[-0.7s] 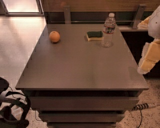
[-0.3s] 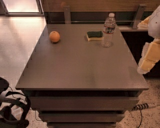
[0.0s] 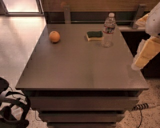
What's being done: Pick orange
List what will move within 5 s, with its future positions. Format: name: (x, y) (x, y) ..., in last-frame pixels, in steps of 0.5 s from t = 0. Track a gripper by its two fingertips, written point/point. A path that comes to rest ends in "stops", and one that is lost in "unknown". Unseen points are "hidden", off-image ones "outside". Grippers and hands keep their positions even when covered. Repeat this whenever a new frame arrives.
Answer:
robot gripper: (134, 68)/(136, 23) (117, 62)/(129, 24) (105, 59)/(120, 25) (95, 56)/(111, 25) (85, 54)/(101, 26) (75, 52)/(91, 26) (65, 50)/(80, 27) (60, 49)/(76, 28) (56, 47)/(74, 29) (53, 45)/(72, 30) (50, 44)/(71, 31)

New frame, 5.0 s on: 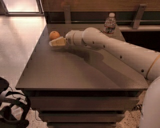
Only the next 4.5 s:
orange: (55, 37) (55, 37) (55, 37) (55, 37) (53, 37) (52, 37) (51, 37) (50, 37) (49, 32) (49, 28)
robot gripper: (50, 44)/(71, 31) (47, 44)/(68, 31) (44, 44)/(66, 31) (43, 43)/(63, 32) (46, 40)/(55, 34) (46, 39)/(52, 34) (46, 39)/(51, 34) (45, 38)/(50, 33) (44, 34)/(49, 28) (44, 30)/(48, 24)

